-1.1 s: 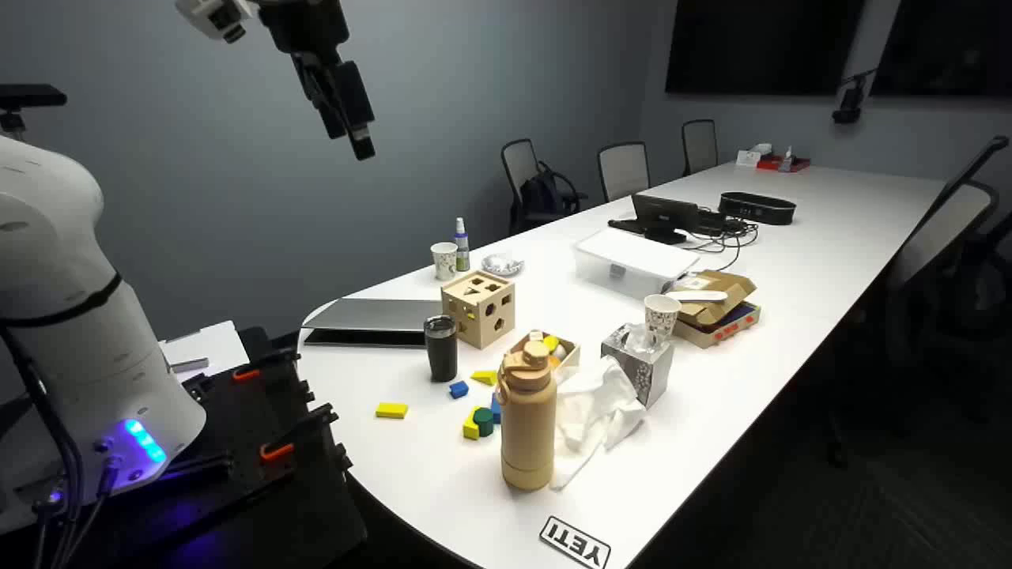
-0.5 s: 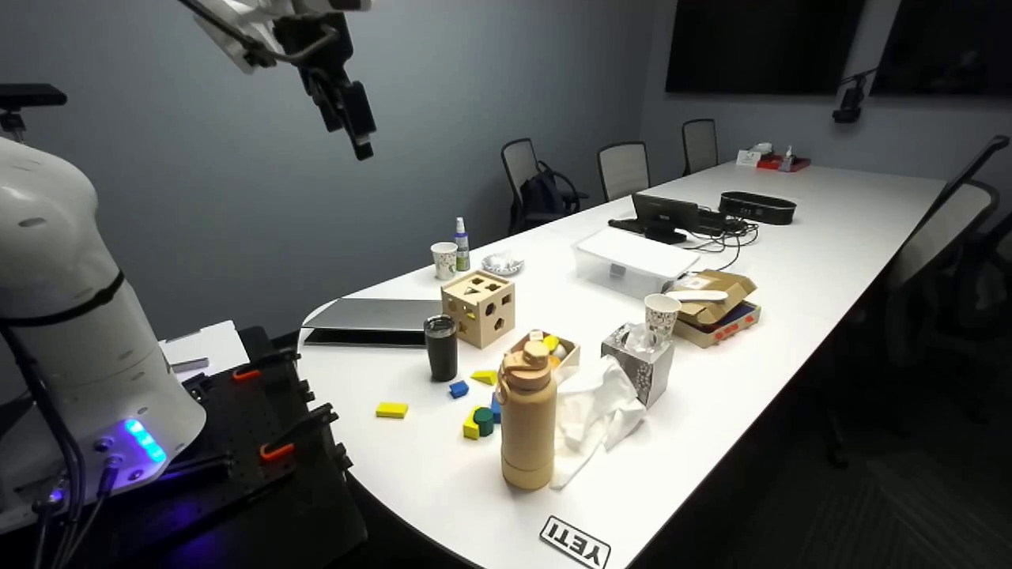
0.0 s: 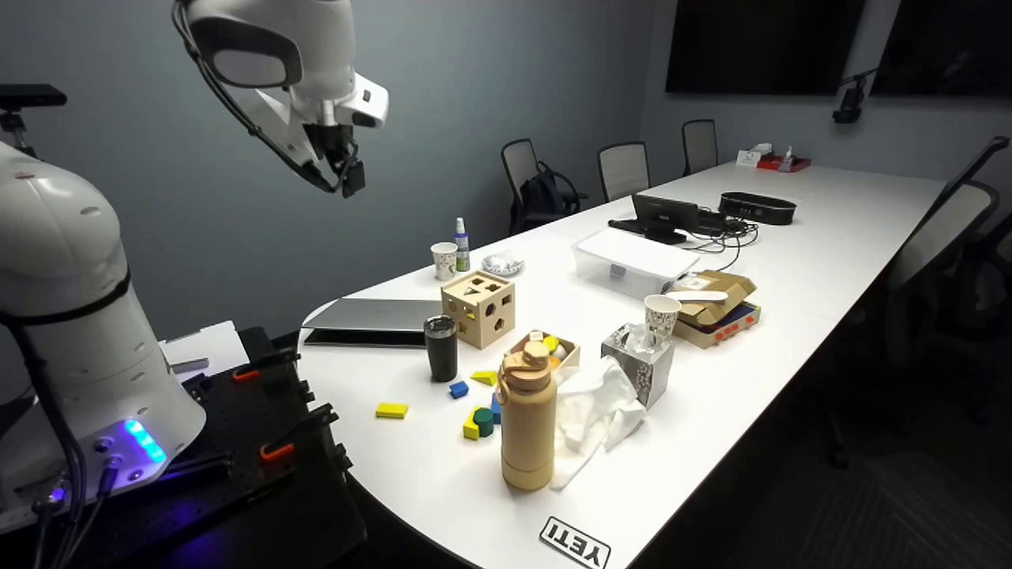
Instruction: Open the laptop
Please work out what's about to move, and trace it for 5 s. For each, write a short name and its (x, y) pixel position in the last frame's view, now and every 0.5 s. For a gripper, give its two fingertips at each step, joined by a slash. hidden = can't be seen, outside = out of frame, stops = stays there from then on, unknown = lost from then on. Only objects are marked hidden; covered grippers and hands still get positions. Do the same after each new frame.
gripper: (351, 193)/(321, 161) (343, 241)/(316, 208) (350, 279)/(324, 248) (349, 328)/(324, 298) (357, 348)/(335, 320) (356, 350)/(334, 325) (360, 342)/(337, 318) (361, 334)/(338, 310) (360, 325)/(336, 301) (360, 302)/(336, 279) (362, 280)/(337, 258)

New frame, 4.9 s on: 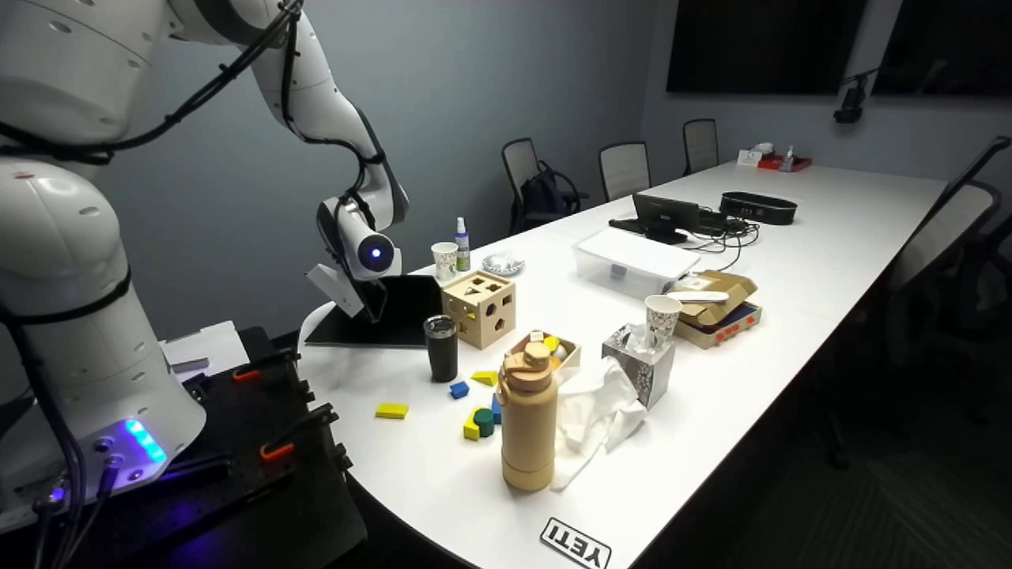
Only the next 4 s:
gripper: (362, 283)/(337, 260) (359, 267)/(333, 246) (350, 256)/(323, 236) (350, 248)/(323, 228) (349, 241)/(322, 223) (345, 237)/(318, 221) (341, 229)/(312, 212) (354, 204)/(321, 187) (372, 186)/(332, 169)

